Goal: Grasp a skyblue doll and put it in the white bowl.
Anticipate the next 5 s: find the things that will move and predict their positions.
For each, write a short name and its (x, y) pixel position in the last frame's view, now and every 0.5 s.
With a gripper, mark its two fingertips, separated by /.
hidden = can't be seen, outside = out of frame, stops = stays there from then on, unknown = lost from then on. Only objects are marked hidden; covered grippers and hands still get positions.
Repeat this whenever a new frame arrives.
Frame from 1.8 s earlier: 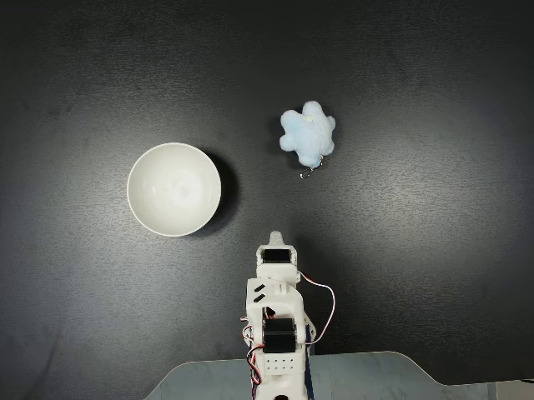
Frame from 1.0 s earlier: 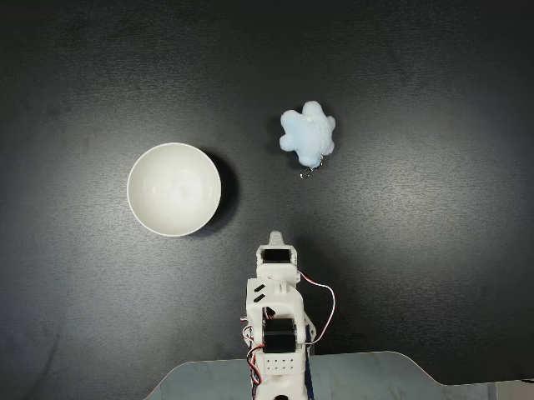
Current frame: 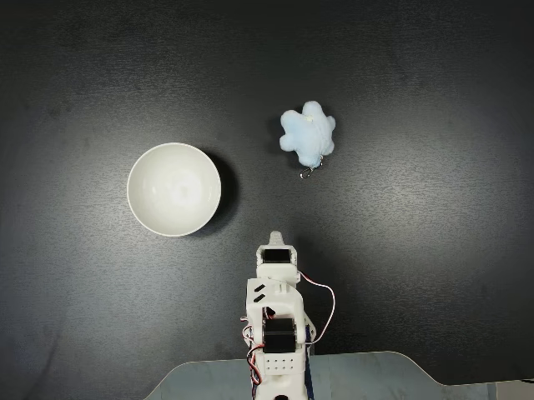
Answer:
white robot gripper: (275, 233)/(275, 236) (275, 233)/(275, 236) (274, 225)/(274, 228) (273, 218)/(273, 221) (272, 214)/(272, 216) (272, 232)/(272, 234) (284, 211)/(284, 214) (300, 181)/(300, 184) (315, 150)/(315, 155) (324, 153)/(324, 160) (338, 131)/(336, 160)

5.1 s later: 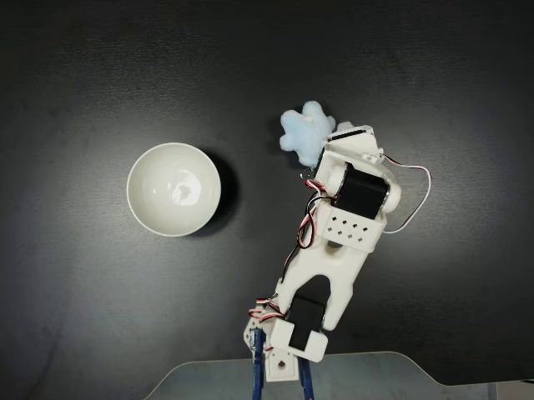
sky-blue plush doll: (308, 134) (308, 134) (308, 134) (308, 134) (308, 134) (307, 134) (310, 140) (311, 133) (320, 140) (332, 125) (256, 148)
white robot gripper: (342, 125)/(339, 160) (321, 91)/(337, 152) (303, 91)/(331, 149) (286, 99)/(324, 147) (289, 103)/(325, 147) (296, 110)/(328, 149) (298, 113)/(328, 149) (310, 124)/(328, 148) (322, 137)/(329, 146) (331, 119)/(337, 128) (249, 133)/(257, 142)

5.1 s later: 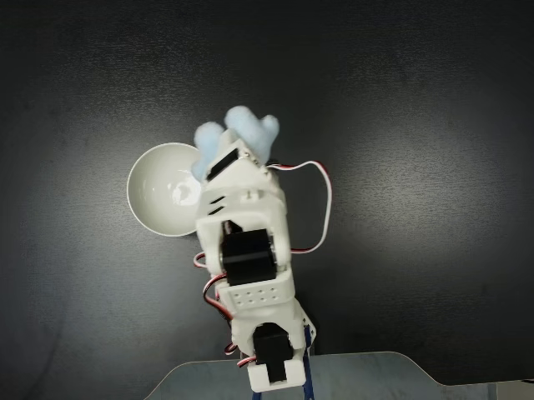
sky-blue plush doll: (236, 154) (153, 193) (158, 196) (163, 199) (169, 202) stops
white robot gripper: (229, 138)/(236, 147) (144, 185)/(153, 191) (148, 192)/(162, 196) (152, 198)/(171, 201) (155, 205)/(180, 207) (175, 185)/(206, 204) (195, 165)/(232, 201) (228, 178)/(255, 208) (268, 213)/(276, 221) (283, 232)/(283, 233) (282, 234)/(282, 237)

